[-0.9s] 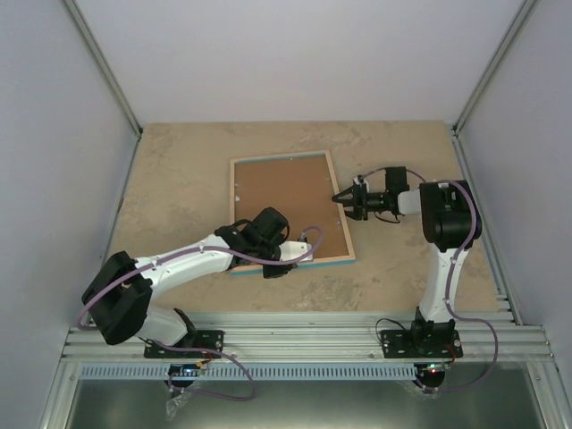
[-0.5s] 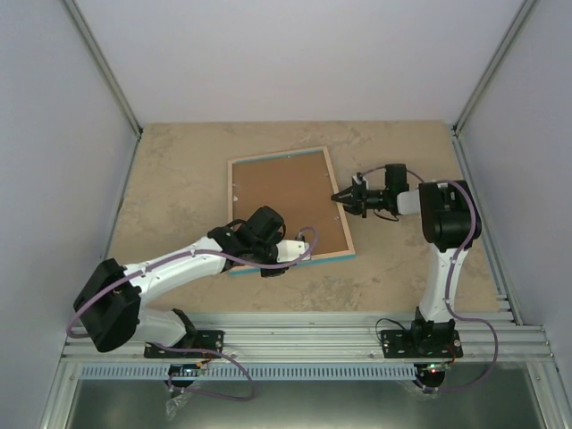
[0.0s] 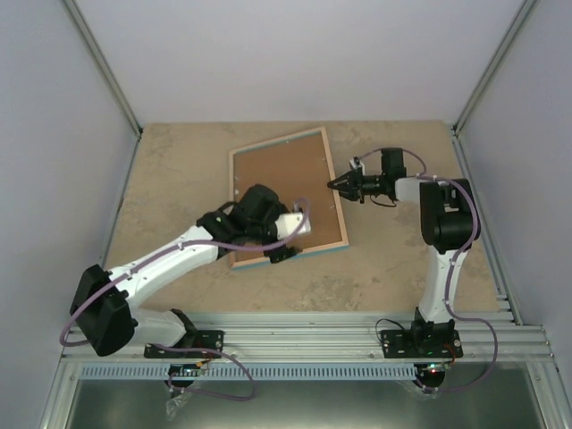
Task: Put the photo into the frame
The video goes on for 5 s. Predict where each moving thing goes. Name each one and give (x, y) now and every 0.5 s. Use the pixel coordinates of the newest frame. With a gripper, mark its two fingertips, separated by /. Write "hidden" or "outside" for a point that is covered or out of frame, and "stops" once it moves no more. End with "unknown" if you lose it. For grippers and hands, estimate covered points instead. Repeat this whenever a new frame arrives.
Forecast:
blue picture frame with photo: (283, 197) (307, 164) (331, 131) (326, 153) (307, 196) (306, 208) (306, 214) stops
robot's left gripper: (293, 219)/(300, 251) (235, 124)/(266, 138) (182, 121)/(217, 120) (167, 135)/(200, 126) (166, 136)/(198, 127) (169, 141)/(200, 132) (174, 140)/(205, 134) (182, 142)/(212, 138) (237, 141)/(262, 150) (260, 146)/(282, 156) (254, 151)/(278, 161)
robot's right gripper: (329, 185)/(330, 189) (338, 140)/(340, 141) (361, 84)/(366, 81) (317, 167)/(319, 159) (309, 231)/(309, 218) (303, 254)/(299, 222) (306, 229)/(306, 193) (315, 231)/(315, 196) (336, 290)/(323, 264) (343, 302)/(333, 280) (342, 303)/(334, 280)

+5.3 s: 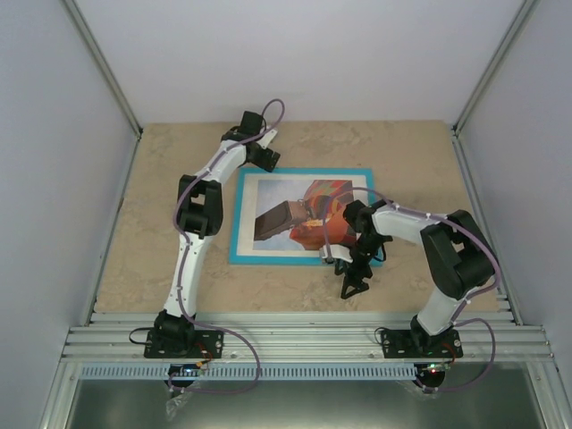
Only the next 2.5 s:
robot's left gripper: (250, 152)/(273, 164) (234, 166)/(254, 181) (226, 207)/(243, 223) (226, 215)/(242, 231) (229, 198)/(248, 213) (178, 121)/(209, 126)
robot's right gripper: (343, 297)/(338, 274) (348, 268)/(354, 256) (344, 218)/(357, 219) (340, 208)/(352, 212) (347, 204)/(360, 205) (384, 151)/(400, 142)

